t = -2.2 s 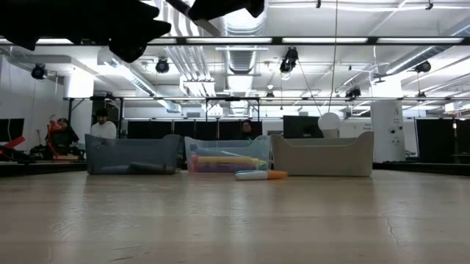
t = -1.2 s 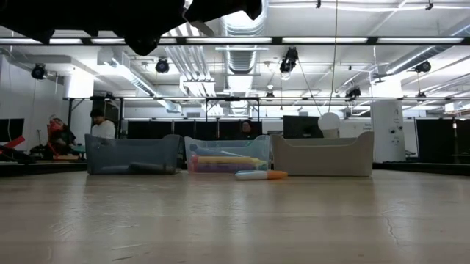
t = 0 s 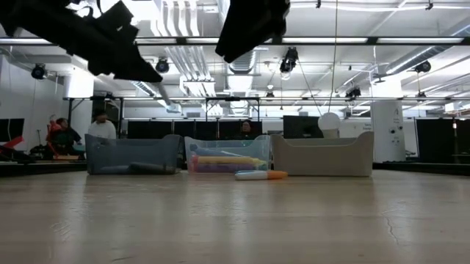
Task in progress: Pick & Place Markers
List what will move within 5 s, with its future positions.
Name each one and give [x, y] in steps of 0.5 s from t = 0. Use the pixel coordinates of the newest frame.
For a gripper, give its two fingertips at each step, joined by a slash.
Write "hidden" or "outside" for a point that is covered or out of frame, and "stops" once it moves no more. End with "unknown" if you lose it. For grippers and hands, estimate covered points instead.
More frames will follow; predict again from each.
grey-barrelled marker: [159, 88] [145, 126] [140, 140] [140, 166] stops
orange-capped marker: [261, 175] [261, 175] [261, 175] [261, 175] [261, 175] [261, 175] [261, 175] [261, 175] [261, 176] [261, 177] [242, 147]
robot's left gripper: [157, 72]/[159, 72] [145, 109]/[148, 109] [141, 127]/[144, 126] [149, 121]/[157, 116] [173, 48]/[168, 31] outside outside outside outside outside [154, 14]/outside
robot's right gripper: [220, 52]/[227, 58] [221, 54]/[228, 60] [222, 55]/[228, 61] [231, 72]/[235, 74] [262, 133]/[257, 127] [266, 158]/[261, 152] [268, 164]/[263, 160] [275, 181]/[271, 175] [275, 182]/[273, 179] [275, 181]/[275, 181] [250, 145]/[250, 145]

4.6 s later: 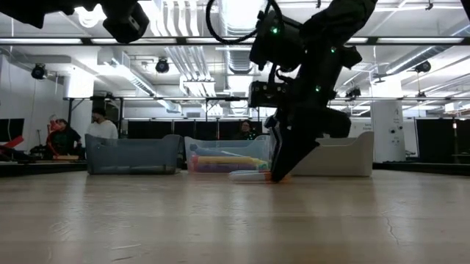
orange-capped marker: [261, 177] [237, 140] [214, 103] [195, 72] [195, 72] [195, 71] [185, 81] [158, 107] [131, 133] [128, 141] [122, 167]
robot's left gripper: outside [154, 23]/[139, 5] [165, 52]/[156, 40] [177, 64]/[169, 54] [182, 68]/[176, 59] [180, 64]/[179, 62] [177, 70]/[176, 68] [148, 95]/[149, 96] [131, 126]/[133, 126] [132, 130]/[135, 130] [144, 118]/[151, 115]
robot's right gripper: [274, 180]/[274, 179] [242, 131]/[241, 132] [216, 84]/[216, 85] [210, 77]/[211, 78] [210, 76]/[210, 77] [210, 76]/[210, 77] [209, 73]/[209, 77] [212, 74]/[214, 81] [212, 75]/[215, 82] [212, 75]/[215, 82] [217, 82]/[218, 87]

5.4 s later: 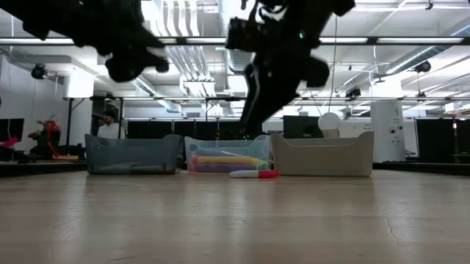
red-capped marker: [254, 174] [254, 174] [254, 174] [255, 174] [257, 175] [254, 177] [252, 179] [251, 179] [251, 179] [250, 180] [235, 141]
robot's left gripper: [165, 60]/[163, 47] outside outside outside outside outside outside [144, 5]/outside [144, 4]/outside [145, 5]/outside [150, 10]/outside
robot's right gripper: [246, 127]/[241, 124] [259, 157]/[256, 151] [256, 158]/[254, 155] [260, 171]/[258, 166] [257, 185]/[256, 180] [257, 183]/[257, 183] [249, 165]/[249, 165] [249, 161]/[249, 161] [247, 175]/[250, 172] [252, 193]/[253, 192] [234, 143]/[234, 143]

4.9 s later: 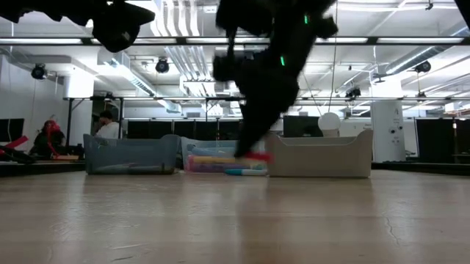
red-capped marker: [240, 154] [214, 87] [203, 62] [198, 51] [197, 51] [195, 50] [196, 48] [193, 48] [192, 47] [189, 54] [171, 89]
robot's left gripper: [150, 9]/outside [156, 28]/[145, 13] [166, 40]/[161, 30] [171, 45]/[167, 36] [172, 40]/[169, 34] [173, 39]/[171, 36] [173, 33]/[172, 31] [176, 30]/[172, 21] [176, 37]/[174, 30] [176, 36]/[175, 34] [159, 76]/[160, 76]
robot's right gripper: [243, 166]/[243, 165] [214, 89]/[214, 90] [201, 63]/[201, 64] [195, 52]/[196, 53] [194, 51]/[194, 52] [192, 50]/[193, 51] [192, 50]/[193, 51] [190, 48]/[191, 49] [189, 46]/[189, 47] [189, 46]/[190, 49] [198, 47]/[202, 57]

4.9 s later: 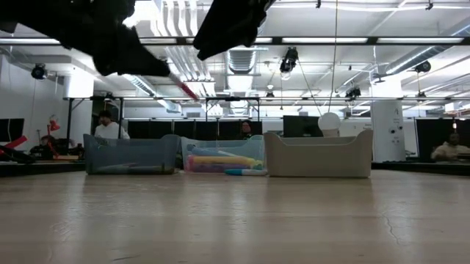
red-capped marker: [177, 81] [145, 123] [140, 139] [134, 163] stops
robot's left gripper: [167, 65]/[167, 64] [143, 110]/[144, 110] [141, 130]/[143, 129] [139, 128]/[147, 127] [173, 80]/[172, 72] [193, 105]/[190, 100] [232, 131]/[232, 134] [248, 148]/[247, 154] [241, 152]/[241, 155] stops
robot's right gripper: [195, 45]/[199, 55] [201, 49]/[205, 60] [203, 52]/[207, 61] [203, 59]/[206, 67] [249, 115]/[248, 116] [321, 115]/[310, 116] [414, 97]/[387, 97] [445, 75]/[411, 75] [445, 79]/[412, 77] [446, 83]/[413, 81] [446, 85]/[413, 82]

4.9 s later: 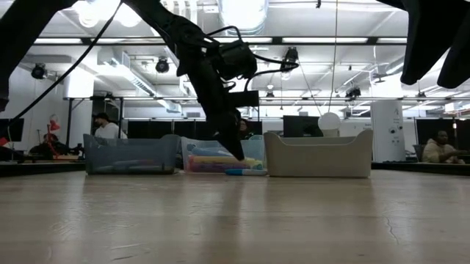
blue-capped marker: [246, 172] [248, 172] [251, 172] [245, 172] [245, 172] [246, 172] [247, 171] [218, 173] [182, 175] [175, 175] [175, 175]
robot's left gripper: [238, 153]/[238, 153] [236, 164]/[236, 164] [236, 166]/[236, 166] [233, 156]/[233, 156] [231, 158]/[231, 160] [227, 167]/[227, 170] [227, 170]/[227, 171] [197, 168]/[197, 168] [168, 121]/[168, 121] [178, 128]/[180, 126] [182, 156]/[186, 155]
robot's right gripper: [446, 84]/[413, 81] [447, 90]/[414, 86] [448, 94]/[414, 89] [446, 95]/[413, 90] [445, 96]/[413, 91] [445, 95]/[412, 90] [445, 95]/[412, 90] [445, 95]/[412, 90] [444, 96]/[411, 91] [438, 95]/[407, 89] [433, 95]/[404, 90]

